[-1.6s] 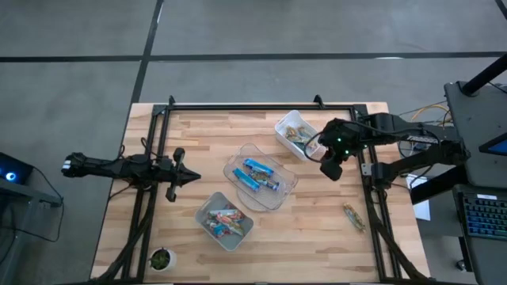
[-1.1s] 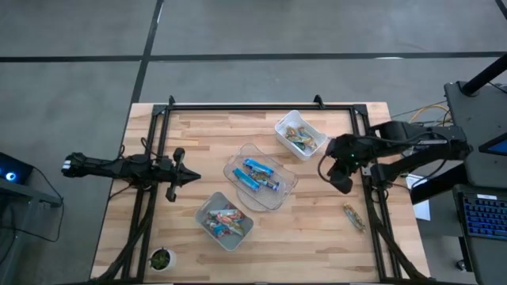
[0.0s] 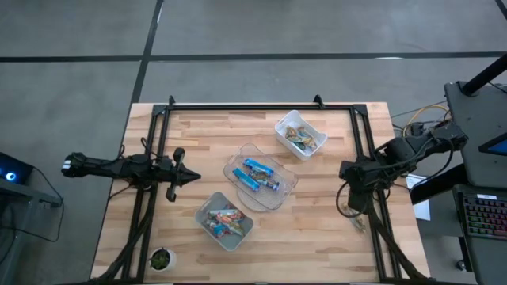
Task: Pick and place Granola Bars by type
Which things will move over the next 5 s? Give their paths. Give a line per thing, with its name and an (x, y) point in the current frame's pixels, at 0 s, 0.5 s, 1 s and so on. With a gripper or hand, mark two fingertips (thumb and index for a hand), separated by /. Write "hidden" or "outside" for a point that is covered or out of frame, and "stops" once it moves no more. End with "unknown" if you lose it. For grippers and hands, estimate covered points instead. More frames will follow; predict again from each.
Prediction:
right gripper: (349, 195)/(350, 196) (350, 199)/(351, 200) (351, 204)/(352, 204) (351, 206)/(352, 207) (352, 209)/(351, 211) (349, 205)/(348, 207) (346, 201)/(345, 203) (346, 200)/(345, 201) (347, 200)/(344, 202) (353, 199)/(343, 205) (353, 199)/(341, 208)

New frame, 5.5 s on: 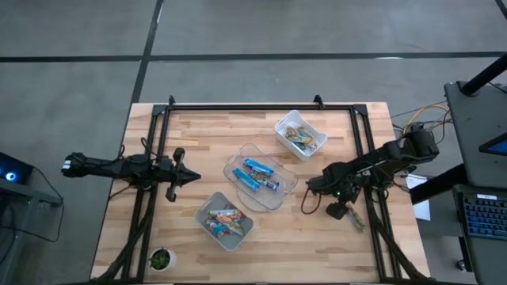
green and gold granola bar: (354, 218) (354, 218) (354, 218) (354, 219) (353, 219) (346, 214) (329, 196) (314, 165) (308, 142) (306, 138) (306, 137)
right gripper: (355, 203)/(341, 211) (355, 205)/(341, 212) (353, 208)/(344, 213) (350, 212)/(348, 214) (349, 212)/(347, 213) (343, 206)/(341, 207) (328, 186)/(325, 188) (314, 156)/(312, 158) (306, 133)/(304, 135) (302, 131)/(300, 132) (301, 131)/(299, 132)

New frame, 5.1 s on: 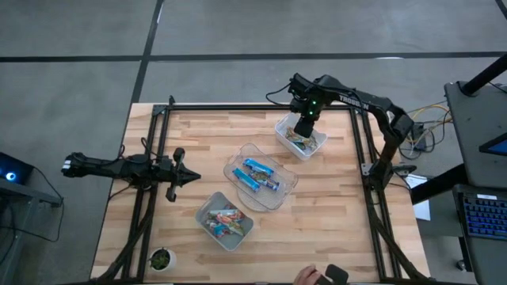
right gripper: (301, 131)/(299, 132) (303, 129)/(298, 132) (305, 128)/(297, 132) (303, 128)/(297, 133) (304, 137)/(303, 141) (315, 154)/(315, 156) (319, 159)/(319, 161) (321, 160)/(321, 162) (318, 164)/(318, 165) (318, 166)/(318, 168) (318, 168)/(318, 170)
human hand: (319, 274)/(314, 266) (321, 278)/(316, 271) (322, 281)/(317, 275) (323, 283)/(318, 278) outside outside outside outside outside outside outside

